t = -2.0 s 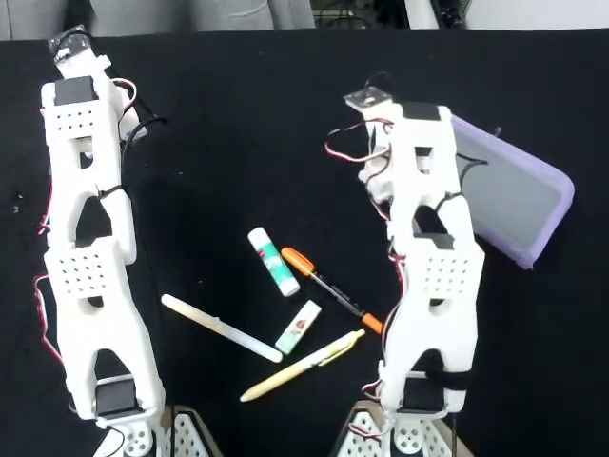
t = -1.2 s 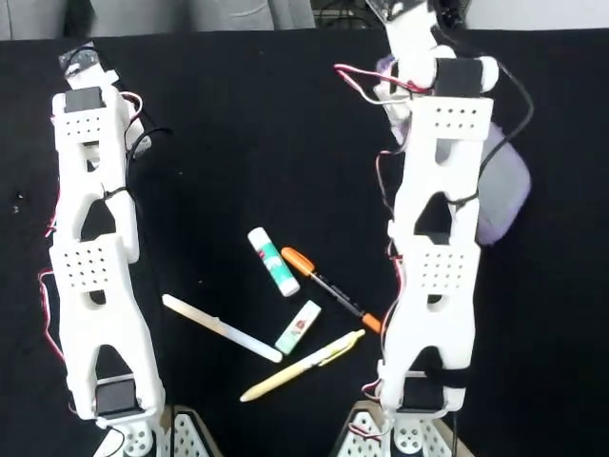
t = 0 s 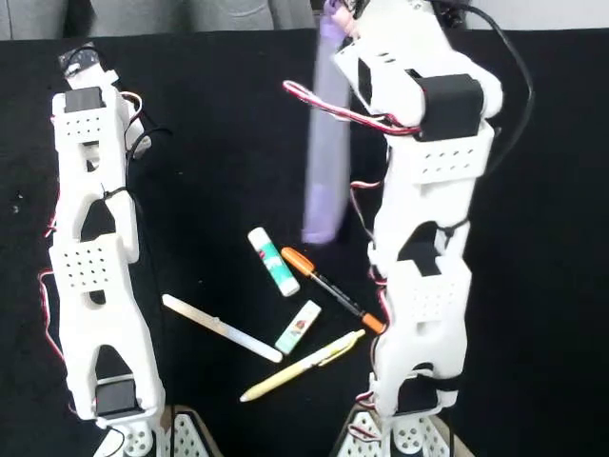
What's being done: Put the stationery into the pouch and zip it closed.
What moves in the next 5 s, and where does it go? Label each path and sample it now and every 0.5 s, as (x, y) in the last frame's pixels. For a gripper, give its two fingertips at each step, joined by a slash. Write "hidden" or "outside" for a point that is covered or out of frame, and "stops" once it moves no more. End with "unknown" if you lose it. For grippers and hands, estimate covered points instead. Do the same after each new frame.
purple mesh zipper pouch: (328, 129) (402, 100) (404, 52) (415, 77) (418, 103) (393, 130) (369, 152) (365, 153) (367, 155) (351, 166) (336, 176)
left gripper: (124, 152)/(134, 149) (124, 152)/(134, 149) (124, 152)/(134, 149) (124, 152)/(134, 149) (124, 152)/(134, 149) (124, 152)/(134, 149) (124, 152)/(134, 149) (152, 158)/(164, 157) (180, 149)/(194, 149) (173, 142)/(193, 142) (166, 158)/(194, 157)
right gripper: (343, 21)/(355, 14) (443, 12)/(456, 10) outside outside (485, 86)/(496, 88) (405, 151)/(416, 148) (335, 205)/(346, 197) (324, 217)/(334, 209) (324, 224)/(335, 216) (302, 238)/(312, 229) (280, 249)/(289, 240)

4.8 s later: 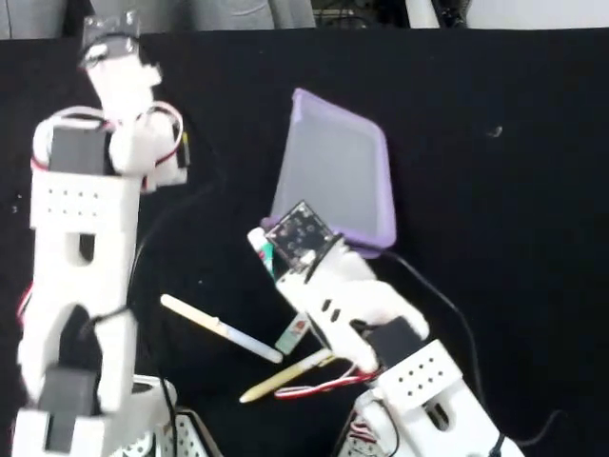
purple mesh zipper pouch: (335, 176) (337, 176) (337, 174) (333, 167) (333, 167) (334, 165) (337, 161) (340, 155) (345, 149) (344, 146) (336, 147)
left gripper: (160, 145)/(185, 143) (175, 179)/(207, 179) (192, 208)/(230, 212) (219, 219)/(255, 230) (238, 222)/(272, 237) (241, 219)/(272, 234) (248, 208)/(276, 224) (255, 200)/(279, 213) (264, 196)/(280, 205) (266, 192)/(277, 200) (258, 190)/(269, 197)
right gripper: (279, 251)/(288, 242) (281, 246)/(290, 237) (280, 239)/(290, 231) (274, 235)/(284, 226) (275, 235)/(285, 227) (276, 235)/(285, 227) (283, 231)/(293, 223) (293, 228)/(302, 219) (300, 226)/(310, 218) (317, 226)/(326, 218) (347, 228)/(357, 221)

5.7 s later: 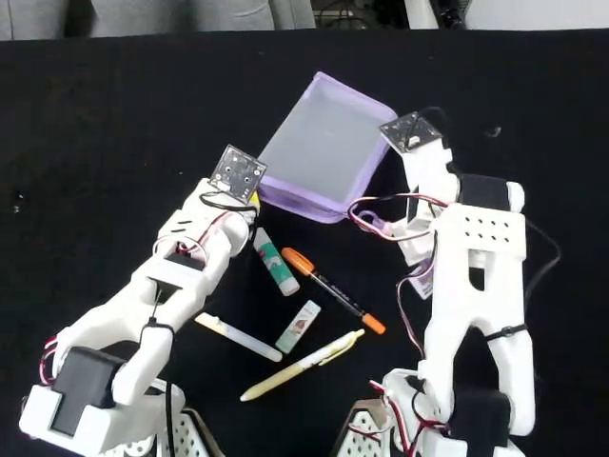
purple mesh zipper pouch: (325, 149) (338, 145) (350, 142) (342, 144) (325, 154) (312, 160) (302, 157) (303, 156) (304, 157) stops
left gripper: (247, 188)/(257, 193) (266, 186)/(276, 192) (285, 185)/(296, 192) (281, 179)/(292, 184) (265, 173)/(274, 177) (251, 172)/(261, 175) (246, 171)/(255, 174) (246, 171)/(256, 174) (246, 171)/(258, 174) (243, 164)/(276, 174) (246, 158)/(276, 164)
right gripper: (389, 231)/(400, 226) (394, 232)/(405, 226) (400, 232)/(410, 226) (402, 227)/(412, 222) (403, 210)/(433, 202) (353, 198)/(397, 178) (323, 189)/(365, 167) (302, 186)/(340, 162) (309, 184)/(324, 173) (314, 182)/(323, 175) (313, 186)/(322, 179)

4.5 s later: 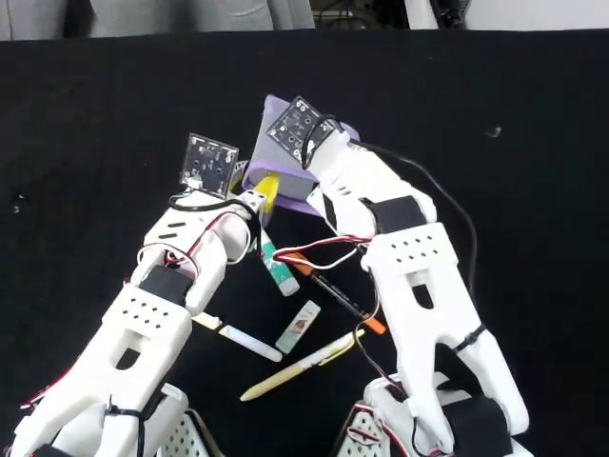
purple mesh zipper pouch: (304, 158) (304, 162) (307, 157) (295, 155) (213, 154) (131, 153) (118, 157) (122, 164) (122, 164) (174, 160) (231, 172)
orange and black pen: (334, 290) (334, 290) (334, 290) (334, 290) (334, 290) (334, 290) (334, 290) (334, 290) (332, 284) (364, 237) (399, 174)
left gripper: (243, 164)/(276, 174) (246, 158)/(276, 164) (246, 147)/(256, 149) (237, 145)/(246, 148) (150, 154)/(160, 154) (64, 163)/(74, 160) (50, 169)/(61, 166) (55, 175)/(66, 172) (55, 175)/(66, 172) (102, 162)/(112, 162) (161, 162)/(170, 164)
right gripper: (314, 182)/(323, 175) (313, 186)/(322, 179) (318, 175)/(327, 169) (329, 169)/(411, 129) (312, 211)/(379, 171) (294, 253)/(347, 214) (295, 269)/(338, 237) (301, 279)/(335, 254) (309, 271)/(323, 260) (345, 218)/(356, 211) (379, 147)/(396, 142)

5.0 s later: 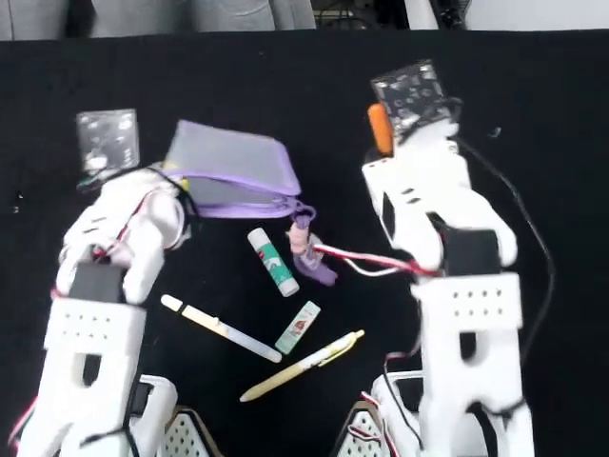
purple mesh zipper pouch: (231, 172) (244, 171) (257, 171) (255, 172) (250, 171) (214, 163) (117, 159) (39, 155) (35, 152) stops
orange and black pen: (399, 174) (368, 129) (294, 161) (278, 160) (259, 162) (216, 168) (117, 163) (38, 159) hidden hidden hidden
left gripper: (161, 162)/(170, 164) (179, 173)/(189, 175) (193, 177)/(204, 179) (194, 178)/(205, 180) (189, 177)/(200, 179) (149, 174)/(158, 174) (66, 186)/(70, 181) (0, 195)/(0, 188) outside outside outside
right gripper: (379, 147)/(396, 142) (348, 97)/(379, 91) (275, 150)/(302, 139) (260, 153)/(289, 140) (248, 154)/(282, 137) (244, 166)/(291, 131) (228, 225)/(271, 187) (211, 278)/(249, 239) (191, 310)/(218, 275) (190, 318)/(205, 296) (194, 312)/(200, 302)

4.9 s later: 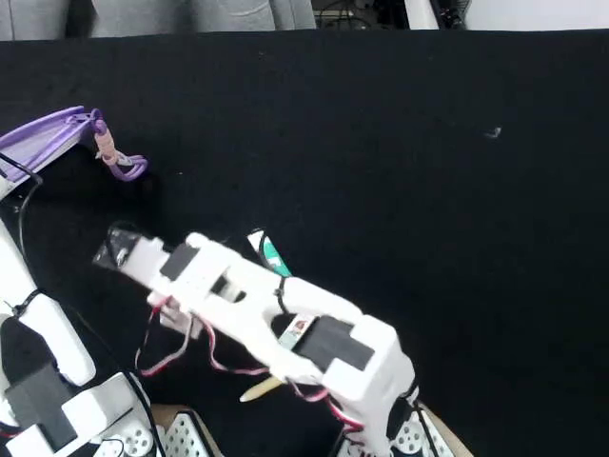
purple mesh zipper pouch: (34, 151) (35, 150) (111, 150) (187, 149) (226, 150) (240, 152) (246, 153) (247, 155) (247, 156) (246, 157) (238, 157)
orange and black pen: hidden hidden hidden (198, 153) (206, 152) (218, 151) (221, 153) (217, 157) stops
pastel peach and blue pen: hidden hidden hidden (305, 134) (290, 137) (265, 141) (258, 148) (264, 157) (260, 121) (269, 106) (330, 181)
left gripper: outside outside outside (156, 165)/(167, 163) (163, 165)/(174, 163) (174, 165)/(185, 164) (178, 166)/(190, 165) (179, 166)/(190, 165) (183, 167)/(195, 166) (184, 168)/(196, 167) (173, 168)/(185, 166)
right gripper: (192, 319)/(198, 308) (201, 285)/(207, 275) (237, 215)/(250, 205) (274, 145)/(293, 134) (273, 121)/(295, 109) (249, 127)/(269, 115) (240, 134)/(259, 122) (243, 142)/(260, 129) (238, 100)/(258, 89) (247, 82)/(270, 72) (311, 159)/(333, 149)

